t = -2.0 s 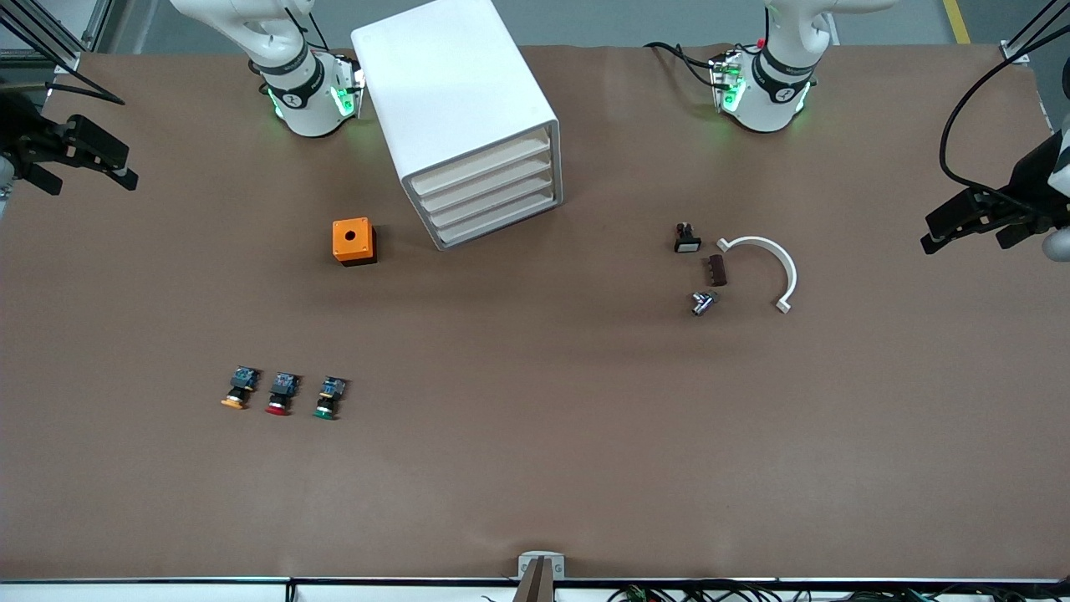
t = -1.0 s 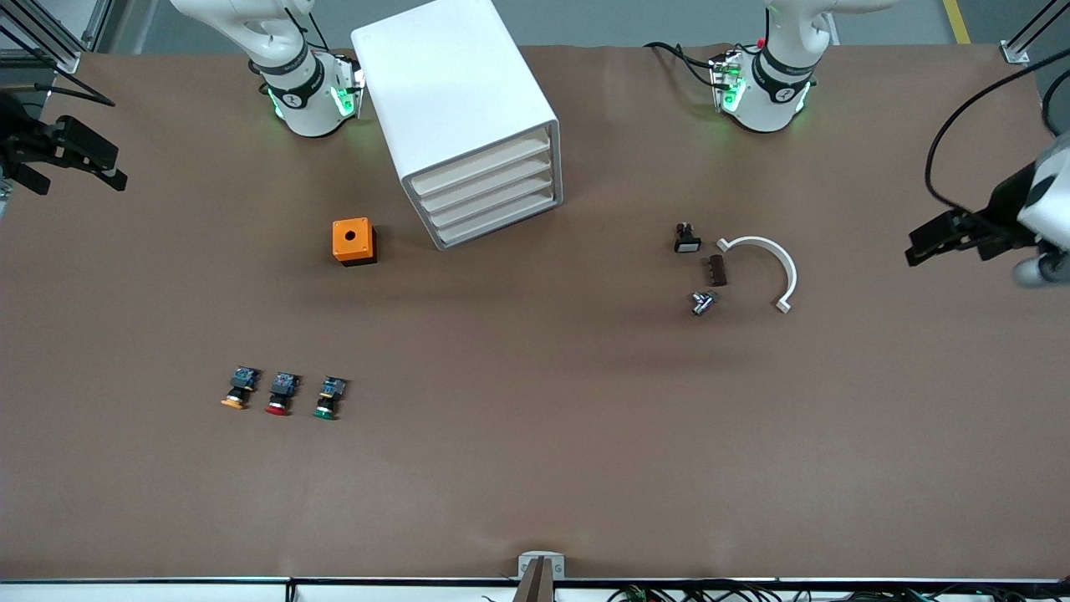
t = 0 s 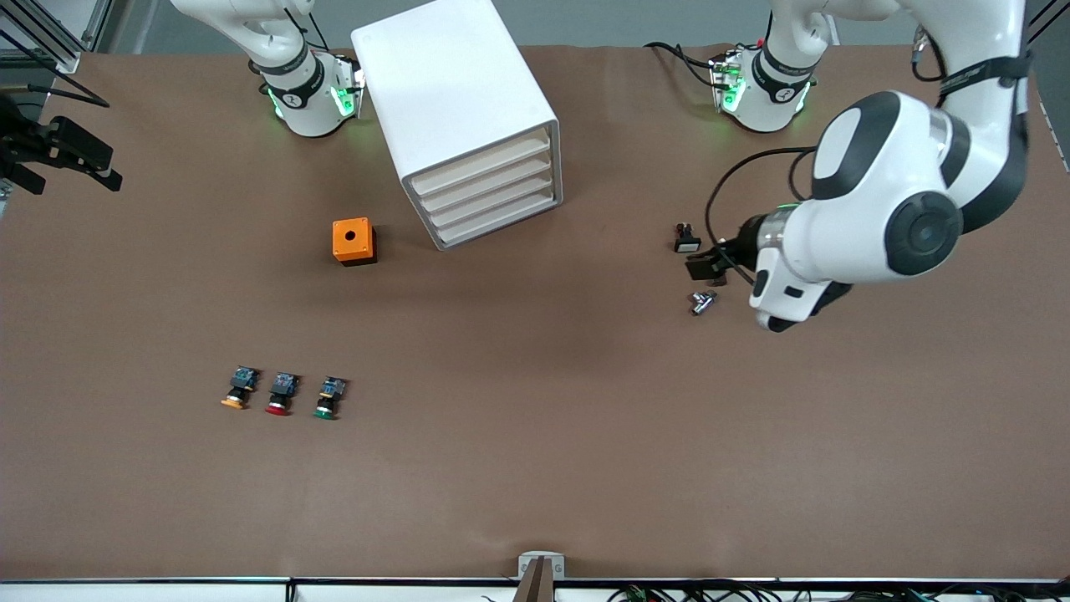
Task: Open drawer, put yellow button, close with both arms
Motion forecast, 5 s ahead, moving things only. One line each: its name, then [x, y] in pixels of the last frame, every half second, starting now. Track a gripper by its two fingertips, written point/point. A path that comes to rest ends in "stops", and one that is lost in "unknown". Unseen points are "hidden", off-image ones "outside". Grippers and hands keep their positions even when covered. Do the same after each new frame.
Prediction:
yellow push button: [239, 388] [239, 388] [239, 388] [239, 388] [239, 388] [239, 388] [239, 388] [239, 388] [238, 387] [235, 368] [268, 315]
white drawer: [453, 95] [453, 95] [453, 95] [453, 95] [453, 95] [453, 95] [453, 95] [453, 95] [457, 105] [472, 137] [483, 162]
robot's left gripper: [692, 261]/[740, 234] [612, 248]/[641, 200] [562, 239]/[571, 190] [542, 208]/[544, 175] [528, 184]/[529, 161] [515, 165]/[515, 143] [509, 145]/[508, 131] [505, 138]/[504, 132] [510, 151]/[510, 145] [526, 179]/[526, 174] [543, 205]/[542, 199]
robot's right gripper: [46, 188]/[117, 185] [45, 188]/[116, 185] [41, 196]/[110, 195] [86, 272]/[146, 273] [106, 341]/[158, 345] [163, 362]/[206, 374] [194, 371]/[234, 385] [221, 374]/[259, 387] [238, 373]/[263, 381] [234, 357]/[252, 364] [268, 288]/[284, 302]

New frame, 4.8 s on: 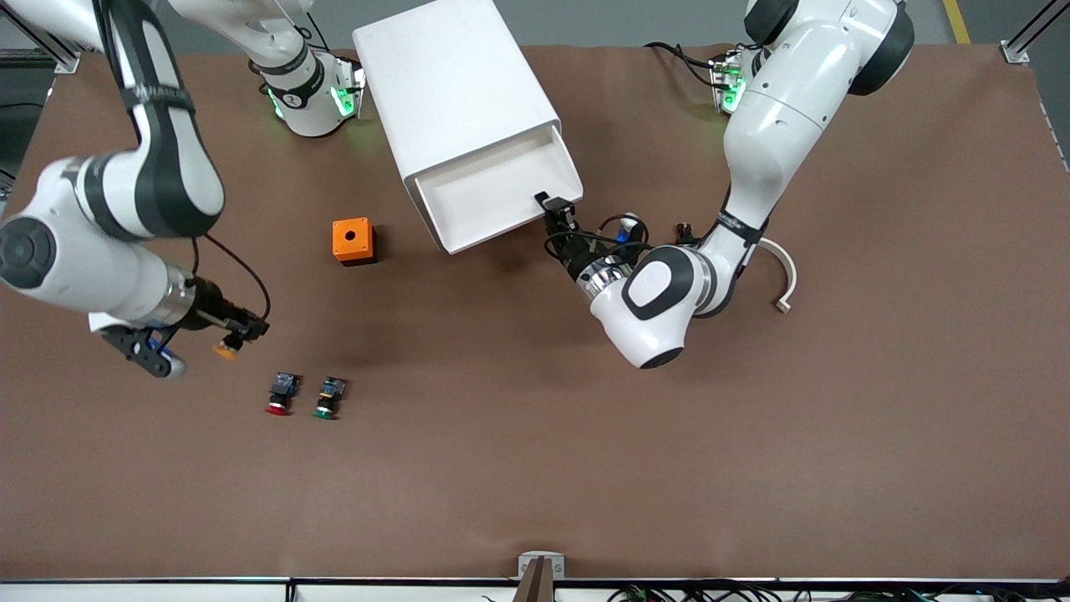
yellow push button: [232, 338] [328, 276] [415, 223] [474, 196] [512, 189] [515, 199] [515, 199] [515, 199] [515, 199] hidden hidden
robot's left gripper: [538, 198]/[537, 192] [547, 212]/[546, 205] [549, 230]/[552, 205] [557, 257]/[574, 215] [567, 277]/[599, 234] [581, 302]/[616, 261] [579, 320]/[618, 285] [558, 328]/[603, 302] [527, 297]/[574, 276] [505, 268]/[552, 250] [492, 247]/[537, 228]
robot's right gripper: [246, 317]/[264, 329] [347, 244]/[362, 261] [437, 203]/[449, 221] [492, 181]/[503, 199] [525, 175]/[536, 192] [525, 175]/[542, 203] [447, 188]/[485, 225] [268, 243]/[323, 262] [146, 260]/[208, 262] [108, 259]/[169, 261] [74, 257]/[137, 258]

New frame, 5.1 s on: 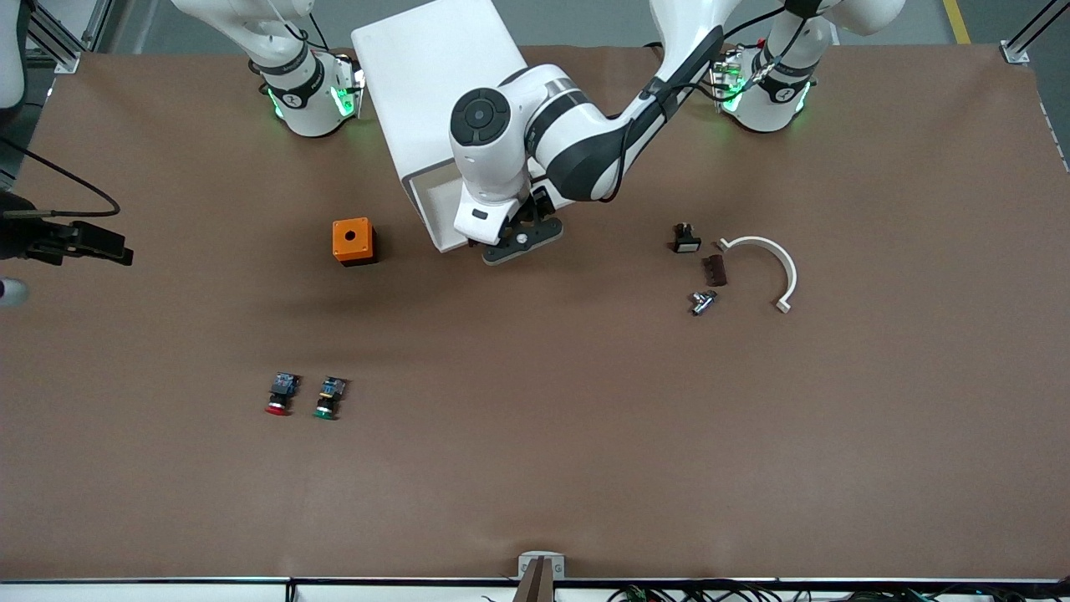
white drawer: [478, 155] [468, 130] [462, 116] [457, 105] [453, 95] stops
robot's left gripper: [489, 243]/[535, 224] [473, 218]/[516, 197] [463, 201]/[505, 179] [457, 196]/[496, 171] [457, 205]/[495, 179] [512, 273]/[553, 242] [674, 280]/[726, 259] [785, 258]/[844, 248] [846, 221]/[906, 220] [865, 219]/[926, 216] [897, 221]/[963, 220]
robot's right gripper: [65, 258]/[129, 258] [49, 241]/[114, 242] [69, 219]/[137, 217] [63, 212]/[131, 215] [38, 203]/[108, 208] [35, 202]/[105, 207] [28, 191]/[98, 195] [34, 184]/[103, 188] [35, 187]/[106, 186] stops

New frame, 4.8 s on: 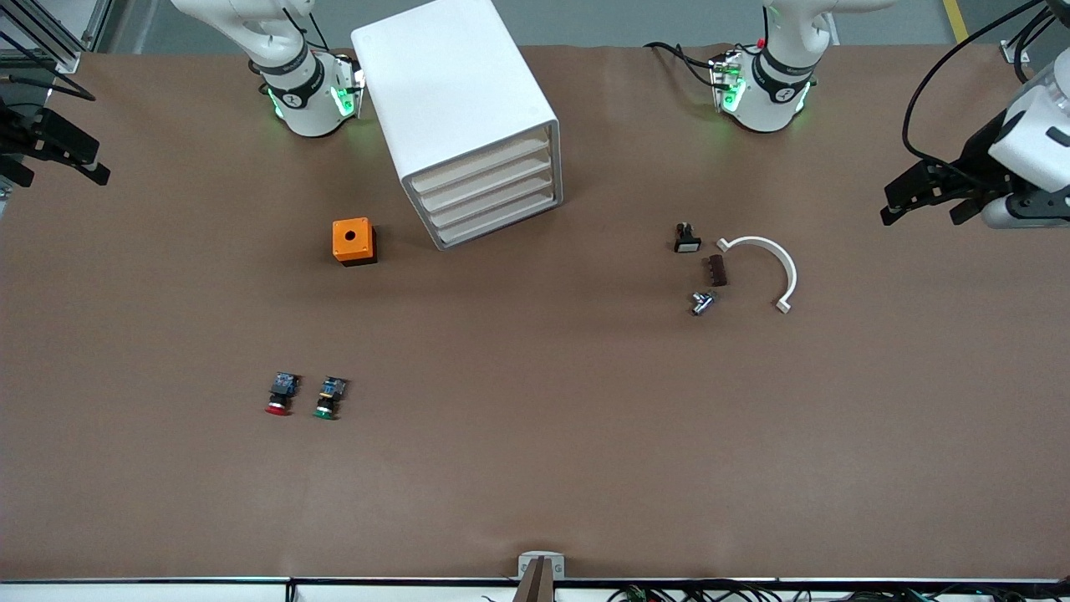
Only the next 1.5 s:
robot's left gripper: [885, 220]/[950, 219] [909, 227]/[977, 227] [905, 247]/[973, 246] [905, 249]/[975, 250]

